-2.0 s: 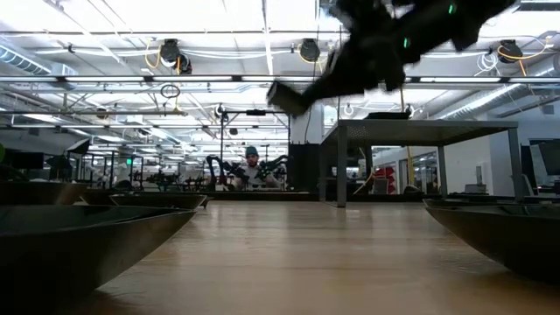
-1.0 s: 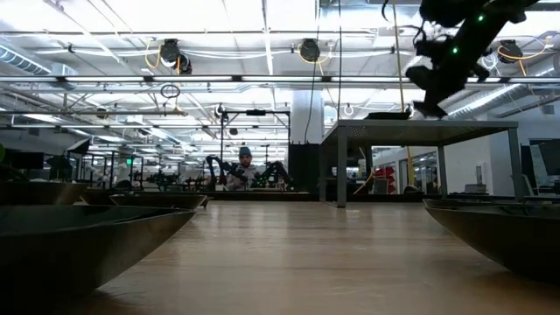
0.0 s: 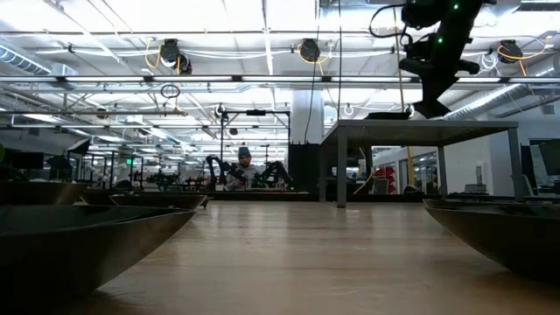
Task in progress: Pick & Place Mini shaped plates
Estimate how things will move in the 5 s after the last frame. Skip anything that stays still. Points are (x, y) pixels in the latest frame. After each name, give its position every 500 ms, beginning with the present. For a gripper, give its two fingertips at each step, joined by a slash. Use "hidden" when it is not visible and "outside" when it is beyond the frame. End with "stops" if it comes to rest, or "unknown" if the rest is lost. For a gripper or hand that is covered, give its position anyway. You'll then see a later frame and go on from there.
robot's right gripper: (424, 106)/(424, 106) (423, 113)/(423, 113) (427, 114)/(427, 114) (427, 114)/(427, 114) (428, 116)/(432, 114) (415, 88)/(417, 90) (444, 80)/(434, 89) (478, 160)/(449, 171) (448, 185)/(421, 192) (433, 166)/(412, 175) (477, 195)/(467, 206)

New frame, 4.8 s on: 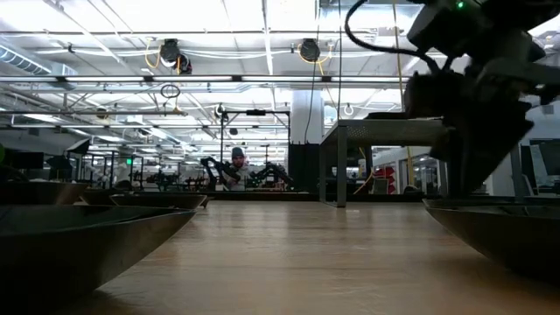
black leaf-shaped dish: (492, 218) (492, 218) (493, 218) (489, 217) (428, 141) (369, 85) (366, 94) (360, 105) (351, 115) (348, 117) (347, 117)
robot's right gripper: (464, 190)/(454, 199) (479, 192)/(473, 206) (483, 200)/(485, 218) (478, 219)/(478, 226) (422, 147)/(422, 147) (366, 79)/(366, 79) (368, 85)/(368, 85) (361, 106)/(361, 106) (358, 105)/(358, 105) (353, 94)/(354, 93) (310, 85)/(312, 88)

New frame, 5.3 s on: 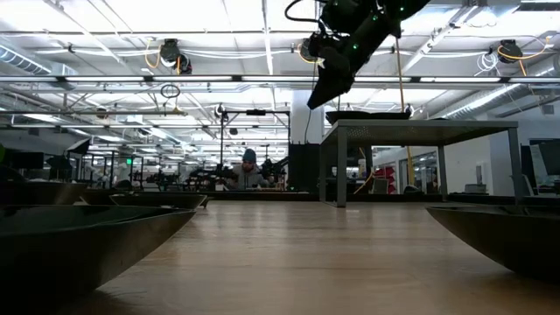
black leaf-shaped dish: (527, 243) (527, 243) (527, 243) (527, 243) (527, 243) (527, 243) (526, 244) (526, 218) (458, 131) (394, 87) (363, 91)
robot's right gripper: (308, 104)/(310, 106) (328, 113)/(328, 115) (341, 85)/(342, 86) (371, 56)/(367, 65) (404, 56)/(398, 78) (522, 149)/(496, 175) (543, 196)/(487, 231) (524, 236)/(503, 244) (463, 111)/(463, 112) (362, 77)/(362, 77) (365, 87)/(365, 87)

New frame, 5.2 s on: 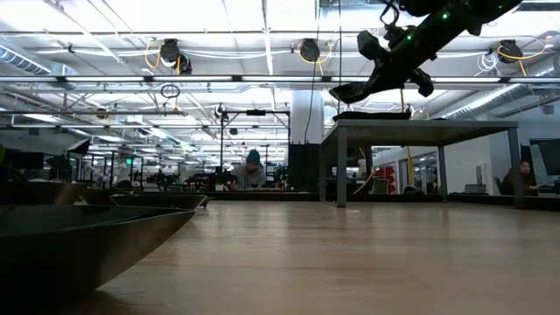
black leaf-shaped dish: (351, 93) (351, 96) (352, 97) (352, 104) (352, 111) stops
black leaf-shaped dish: (158, 207) (158, 207) (158, 207) (158, 207) (158, 207) (158, 207) (158, 206) (162, 205) (189, 203) (256, 190) (359, 173)
robot's left gripper: outside outside outside outside outside (212, 64)/(219, 55) (151, 165)/(153, 163) (144, 208)/(144, 209) (182, 205)/(182, 205) (274, 165)/(274, 165) (350, 167)/(351, 166)
robot's right gripper: (364, 93)/(364, 93) (363, 95)/(363, 95) (363, 95)/(363, 95) (361, 94)/(365, 95) (359, 67)/(368, 71) (365, 51)/(373, 56) (365, 52)/(373, 57) (365, 53)/(373, 57) (365, 54)/(373, 58) stops

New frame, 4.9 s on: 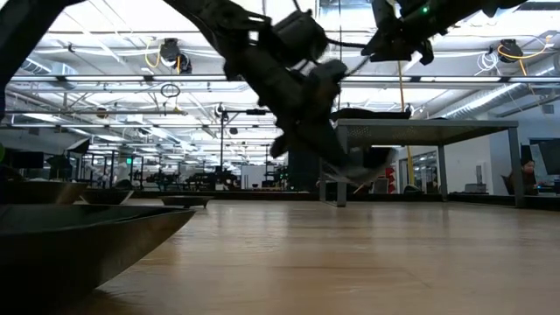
black leaf-shaped dish: (358, 166) (361, 198) (356, 204) (355, 205) (355, 204) (353, 202) (353, 201) (358, 204) (358, 204) (354, 203) (349, 202)
robot's left gripper: (344, 161)/(344, 161) (347, 187)/(348, 186) (333, 192)/(339, 188) (288, 136)/(297, 127) (244, 53)/(249, 36) (227, 6)/outside outside (226, 4)/outside (232, 11)/outside stops
robot's right gripper: (362, 54)/(369, 60) (361, 55)/(369, 60) (357, 50)/(365, 57) (354, 48)/(356, 56) (387, 142)/(371, 140) (383, 218)/(363, 203) (370, 197)/(369, 196) (363, 65)/(363, 65) (379, 176)/(372, 175) (373, 212)/(357, 201) (348, 204)/(340, 193)

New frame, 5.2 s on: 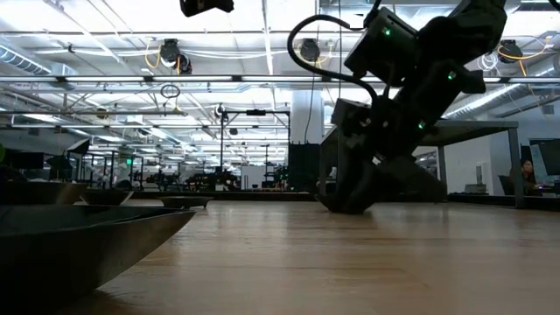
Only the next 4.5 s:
black leaf-shaped dish: (347, 202) (344, 175) (347, 74) (361, 79) (361, 95) (356, 104) (354, 110) stops
robot's left gripper: (232, 12)/outside (231, 13)/outside (231, 14)/outside (245, 29)/(250, 16) (264, 30)/(272, 18) (267, 32)/(275, 21) (267, 32)/(275, 21) (249, 51)/(257, 42) (191, 136)/(190, 134) (184, 192)/(177, 196)
robot's right gripper: (346, 216)/(338, 205) (343, 210)/(343, 210) (338, 54)/(338, 54) (362, 73)/(362, 73) (360, 92)/(360, 92) (360, 100)/(358, 99) (360, 94)/(357, 90) (349, 51)/(350, 53) (343, 27)/(345, 31) (343, 27)/(345, 31)

